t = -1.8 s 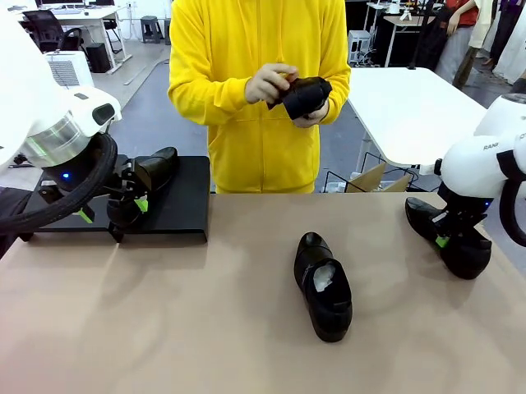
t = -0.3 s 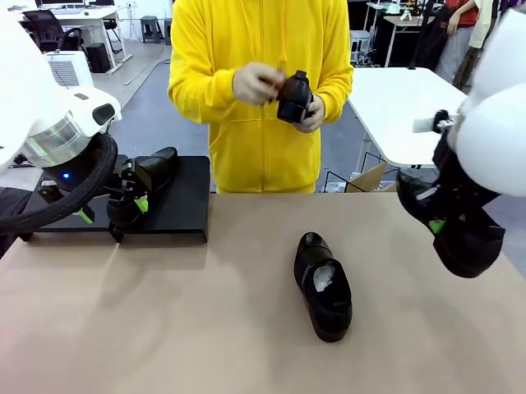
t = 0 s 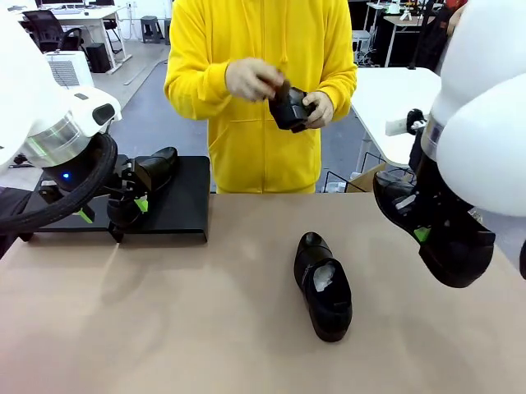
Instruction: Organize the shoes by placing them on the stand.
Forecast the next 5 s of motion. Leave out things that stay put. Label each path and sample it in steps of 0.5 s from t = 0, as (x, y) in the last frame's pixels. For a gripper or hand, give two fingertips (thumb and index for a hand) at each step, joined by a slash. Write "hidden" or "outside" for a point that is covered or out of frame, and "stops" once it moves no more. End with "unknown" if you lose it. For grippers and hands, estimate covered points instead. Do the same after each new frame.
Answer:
black leather shoe: (434, 231) (430, 244) (274, 297) (244, 292) (230, 298) (228, 311) stops
black leather shoe: (290, 108) (293, 126) hidden (302, 131) (302, 133) (302, 135) hidden (307, 128) (306, 119) hidden (324, 109)
brown wooden shoe brush: (275, 87) (281, 109) hidden (291, 121) (293, 119) (296, 114) (298, 113) hidden (279, 117) hidden (291, 93)
hand on the left: (284, 80)/(275, 96) (298, 98)/(288, 112) outside (304, 123)/(297, 131) (307, 118)/(297, 127) (311, 109)/(297, 121) (313, 112)/(301, 119) (300, 116)/(291, 126) (283, 109)/(278, 123) outside (301, 77)/(295, 95)
hand on the right: (304, 102)/(307, 121) (306, 117)/(308, 126) outside (306, 121)/(311, 132) (308, 119)/(315, 132) (312, 117)/(321, 130) (311, 113)/(319, 126) (312, 114)/(319, 126) (315, 107)/(321, 123) outside outside
robot's right gripper: (425, 235)/(423, 235) (408, 244)/(405, 244) (256, 277)/(253, 276) (222, 292)/(220, 291) (213, 294)/(211, 294) (229, 300)/(208, 302) (240, 284)/(192, 287) (238, 295)/(188, 297) (235, 292)/(185, 294) (279, 251)/(228, 252) (426, 244)/(372, 235)

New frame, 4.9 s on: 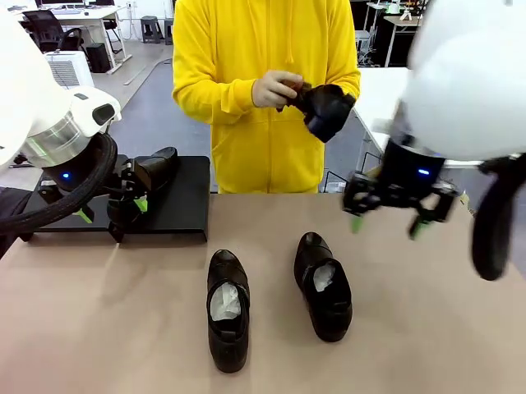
black leather shoe: (228, 311) (228, 311) (228, 311) (228, 311) (228, 311) (224, 311) (223, 309) (202, 232) (194, 200) (191, 184) (190, 174)
black leather shoe: (325, 110) (318, 104) (311, 98) (311, 103) (319, 111) (317, 118) (326, 120) (327, 123) (330, 116) (333, 105) (326, 103)
brown wooden shoe brush: (292, 94) (289, 90) (286, 86) (284, 85) (283, 92) (293, 95) (289, 110) (289, 103) (290, 98) (291, 96) (284, 95)
hand on the left: (302, 79)/(295, 96) (301, 72)/(293, 90) (300, 66)/(292, 84) (301, 62)/(293, 81) (306, 76)/(296, 90) (318, 77)/(307, 90) (313, 96)/(301, 107) (310, 87)/(299, 100) (307, 83)/(299, 97) (304, 82)/(300, 96) (291, 81)/(288, 100)
hand on the right: outside outside (332, 107)/(302, 129) (284, 104)/(294, 121) (299, 119)/(296, 125) (329, 130)/(307, 140) (348, 129)/(322, 144) (331, 105)/(317, 144) (322, 102)/(310, 138) (318, 104)/(305, 129) (308, 113)/(298, 117)
robot's left gripper: (143, 208)/(94, 216) (149, 216)/(100, 223) (193, 287)/(142, 292) (219, 319)/(169, 320) (223, 324)/(184, 326) (213, 327)/(199, 328) (209, 324)/(207, 324) (187, 251)/(185, 251) (173, 196)/(172, 196) (174, 189)/(172, 189) (177, 191)/(175, 191)
robot's right gripper: (400, 235)/(346, 227) (475, 274)/(419, 260) (459, 263)/(404, 253) stops

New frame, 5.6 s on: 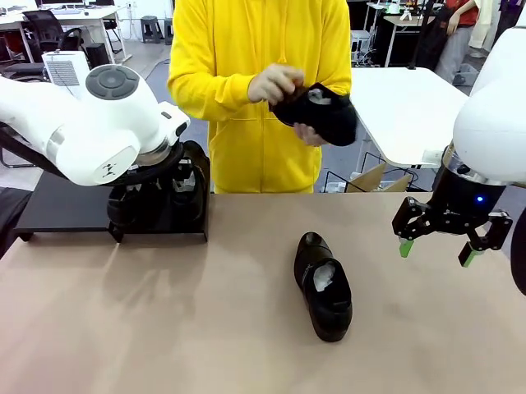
black leather shoe: (317, 114) (319, 120) (318, 122) (317, 124) (317, 124) (314, 113) (308, 99) (316, 90) (315, 86) (321, 104) (330, 126)
brown wooden shoe brush: (285, 94) (280, 111) (285, 109) (290, 106) (298, 101) (296, 99) (289, 97) (288, 93) (287, 91) (278, 101) (267, 113)
hand on the left: (302, 75)/(293, 91) (301, 95)/(290, 107) (307, 92)/(295, 105) (313, 88)/(302, 102) (324, 82)/(314, 97) (316, 82)/(309, 97) (300, 82)/(297, 98) (295, 79)/(296, 95) (294, 77)/(297, 93) (284, 87)/(286, 104) (272, 100)/(274, 119)
hand on the right: (309, 128)/(296, 125) (330, 134)/(309, 142) (318, 112)/(311, 144) (313, 99)/(315, 144) (319, 97)/(320, 142) (320, 106)/(308, 133) (318, 118)/(290, 123) (308, 113)/(293, 113) (302, 111)/(290, 110) (310, 117)/(308, 120) (322, 124)/(331, 133)
robot's left gripper: (180, 183)/(162, 184) (179, 161)/(143, 166) (180, 166)/(144, 171) (181, 164)/(145, 169) (199, 148)/(161, 157) (179, 161)/(135, 179) (173, 174)/(128, 190) (177, 182)/(129, 202) (171, 183)/(122, 202) stops
robot's right gripper: (460, 263)/(404, 253) (460, 263)/(404, 253) (460, 263)/(404, 253) (460, 263)/(404, 253) (460, 263)/(404, 253) (460, 263)/(404, 253) (460, 263)/(404, 253) (460, 263)/(404, 253) (413, 277)/(357, 274) (371, 299)/(318, 303) (369, 289)/(320, 293)

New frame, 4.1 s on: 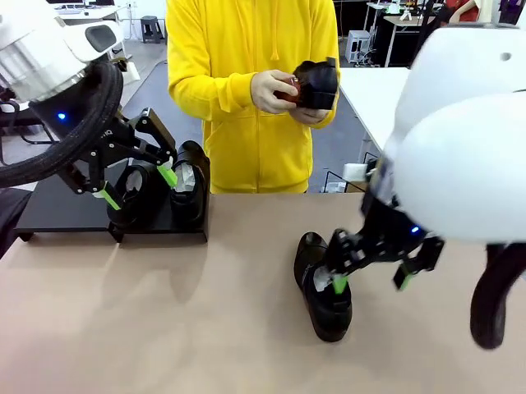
black leather shoe: (315, 85) (323, 108) (331, 131) (339, 154) (377, 242) (382, 282) (386, 290) stops
brown wooden shoe brush: (287, 91) (276, 103) (264, 116) (253, 128) (246, 131) (240, 133) (242, 135) (238, 132) (237, 130) (239, 133) (246, 135)
hand on the left: (294, 77)/(297, 93) (282, 90)/(284, 107) (269, 103)/(271, 122) (256, 116)/(258, 136) (249, 120)/(245, 140) (243, 122)/(237, 142) (245, 124)/(242, 144) (239, 121)/(242, 140) (238, 121)/(241, 140) (238, 126)/(239, 147) (247, 129)/(247, 149)
hand on the right: (301, 111)/(289, 110) (313, 118)/(312, 123) (324, 126)/(335, 136) (336, 133)/(358, 149) (366, 216)/(405, 239) (373, 254)/(409, 275) (371, 242)/(393, 256) (317, 181)/(322, 184) (307, 184)/(311, 189) (308, 189)/(312, 195) (317, 189)/(322, 195)
robot's right gripper: (396, 287)/(340, 286) (372, 297)/(321, 301) (370, 287)/(321, 290) (418, 267)/(362, 263) (483, 316)/(417, 315) (487, 323)/(419, 322) (486, 323)/(419, 322) (444, 299)/(383, 300) (370, 276)/(322, 277) (358, 273)/(314, 273) (361, 283)/(330, 283)

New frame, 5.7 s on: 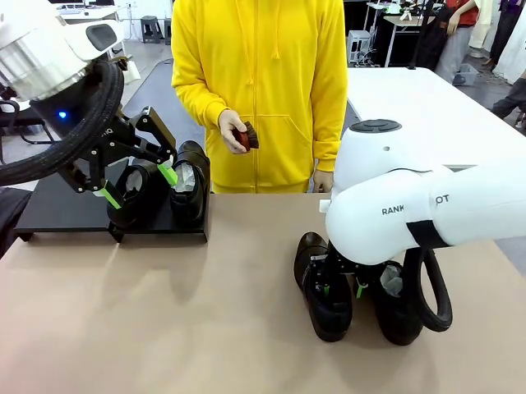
black leather shoe: (324, 286) (321, 286) (319, 285) (291, 289) (225, 316) (180, 326) (171, 325) (173, 329) stops
robot's left gripper: (173, 182)/(124, 202) (173, 182)/(124, 202) (173, 182)/(124, 202) (165, 177)/(116, 196) (80, 130)/(28, 158) (86, 135)/(34, 162) stops
robot's right gripper: (355, 295)/(325, 295) (343, 295)/(330, 295) (339, 293)/(338, 293) (324, 292)/(322, 292) (241, 321)/(239, 322) (191, 318)/(189, 319) (196, 327)/(178, 329) (209, 323)/(167, 326) (213, 325)/(162, 329) (213, 325)/(162, 329) (266, 271)/(216, 274)

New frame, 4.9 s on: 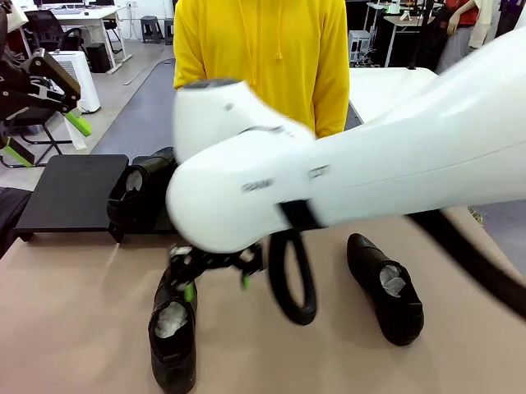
black leather shoe: (173, 329) (173, 329) (173, 329) (173, 329) (173, 329) (173, 329) (175, 329) (174, 328) (143, 277) (94, 194) (64, 144)
robot's left gripper: (86, 133)/(35, 159) (116, 195)/(57, 220) (177, 277)/(120, 296) (218, 294)/(170, 305) (220, 328)/(171, 331) (224, 340)/(179, 343) (214, 332)/(192, 335) (197, 332)/(195, 333) (169, 298)/(166, 299) (76, 169)/(74, 169) (84, 160)/(82, 160)
robot's right gripper: (244, 286)/(194, 292) (328, 250)/(282, 232) (325, 253)/(278, 237) stops

